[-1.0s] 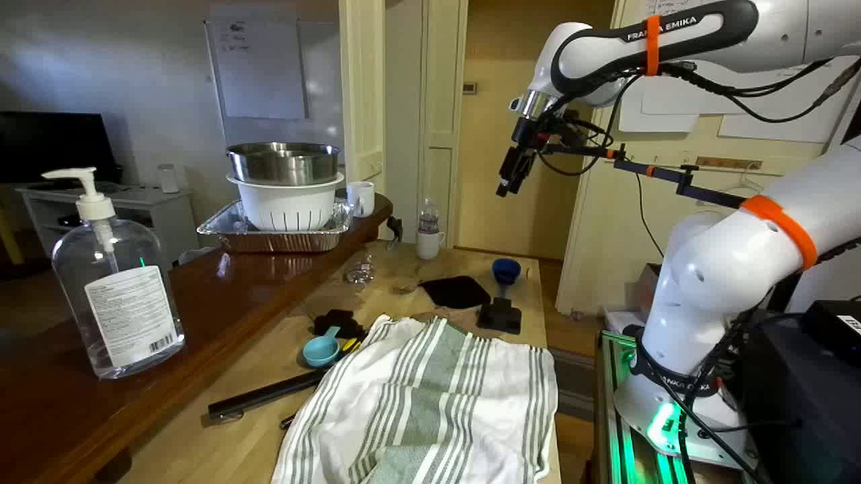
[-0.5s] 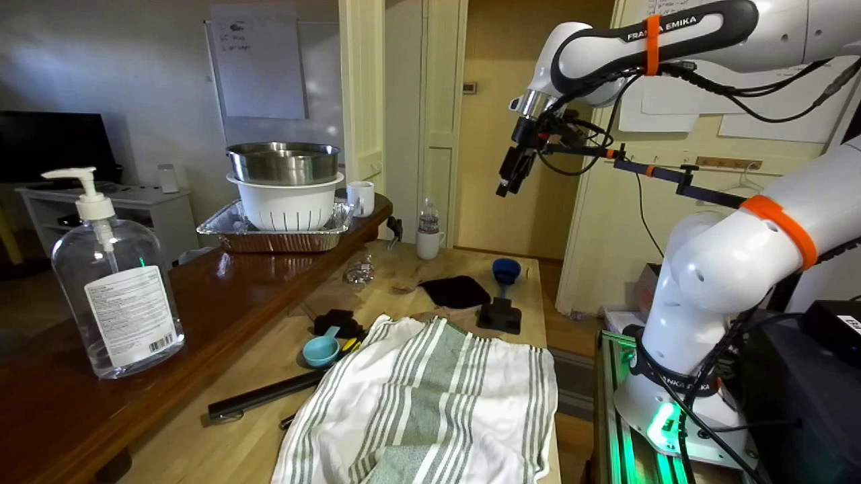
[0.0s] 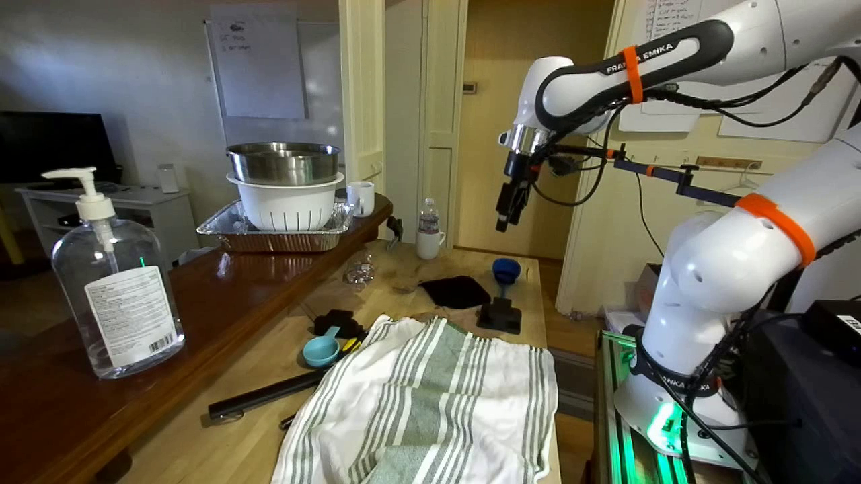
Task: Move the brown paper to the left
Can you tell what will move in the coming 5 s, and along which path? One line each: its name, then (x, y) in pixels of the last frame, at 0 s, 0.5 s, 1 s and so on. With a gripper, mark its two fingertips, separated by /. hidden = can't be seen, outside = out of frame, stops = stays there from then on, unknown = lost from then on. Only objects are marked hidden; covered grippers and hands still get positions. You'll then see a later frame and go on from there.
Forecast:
gripper: (513, 223)/(502, 230) (502, 250)/(489, 260) (486, 269)/(474, 282) (475, 279)/(467, 294) (474, 284)/(465, 298) (468, 298)/(462, 308) (465, 310)/(460, 320) (462, 317)/(455, 331) (456, 325)/(452, 334) (458, 324)/(457, 326) (447, 296)/(446, 297)

